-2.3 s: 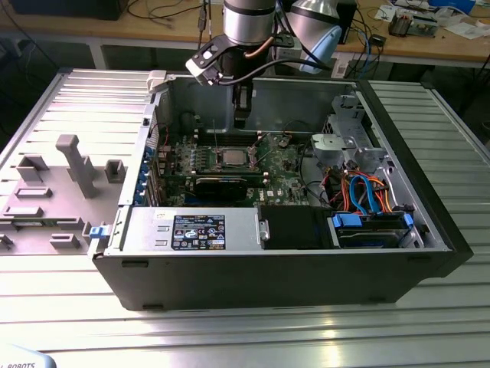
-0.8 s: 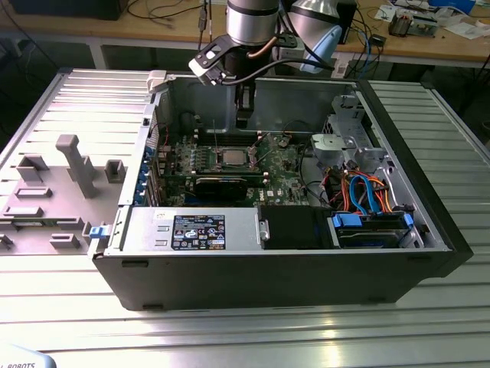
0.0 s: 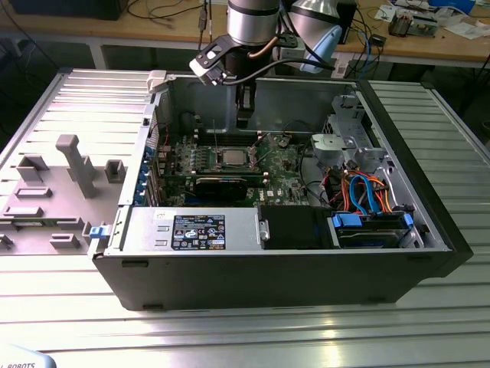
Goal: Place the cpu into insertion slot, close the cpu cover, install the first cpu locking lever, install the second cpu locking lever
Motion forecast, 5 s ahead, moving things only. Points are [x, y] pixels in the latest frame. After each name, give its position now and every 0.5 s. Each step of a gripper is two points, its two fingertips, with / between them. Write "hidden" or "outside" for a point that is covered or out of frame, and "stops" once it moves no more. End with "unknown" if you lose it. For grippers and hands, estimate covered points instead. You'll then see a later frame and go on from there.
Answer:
gripper: [242, 127]/[242, 127] [247, 127]/[247, 127] [248, 127]/[248, 127] [248, 127]/[248, 127] [249, 127]/[249, 127] [250, 127]/[250, 127] stops

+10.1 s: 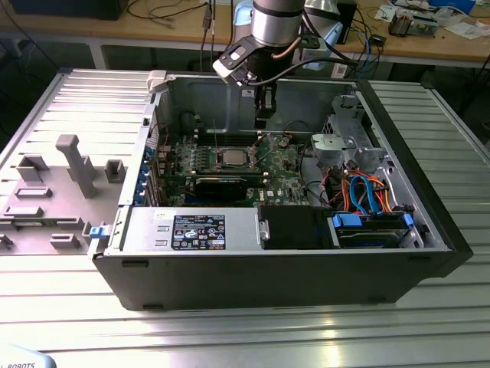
gripper: [259, 127]/[259, 127] [260, 127]/[260, 127] [261, 127]/[261, 127] [264, 127]/[264, 127] [266, 127]/[266, 127] [270, 128]/[270, 128] [272, 129]/[272, 129] [273, 132]/[273, 131] [278, 135]/[278, 135] [281, 138]/[281, 138] [280, 141]/[280, 141]

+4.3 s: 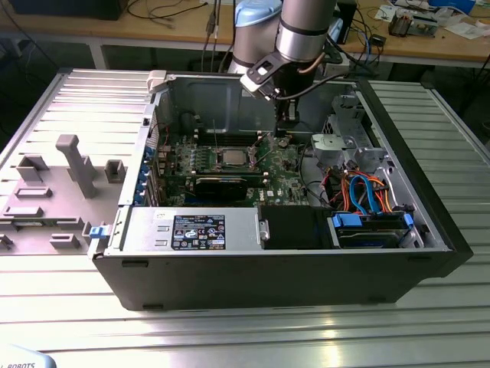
gripper: [280, 136]/[280, 136] [280, 141]/[280, 141] [279, 141]/[279, 141] [278, 141]/[278, 141] [277, 141]/[277, 141] [277, 141]/[277, 141] [276, 141]/[276, 141] [273, 141]/[273, 141] [270, 142]/[270, 142] stops

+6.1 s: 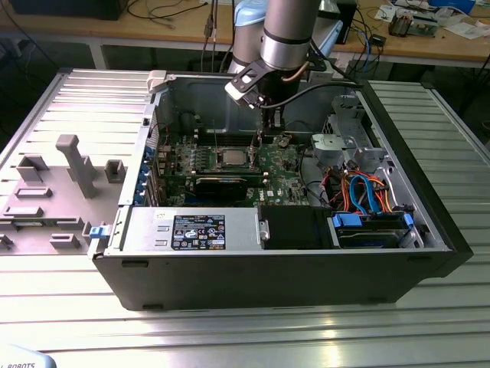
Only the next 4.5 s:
metal CPU socket cover: [255, 146] [255, 146] [254, 146] [254, 146] [253, 146] [253, 146] [251, 148] [246, 150] [241, 153] [236, 156]

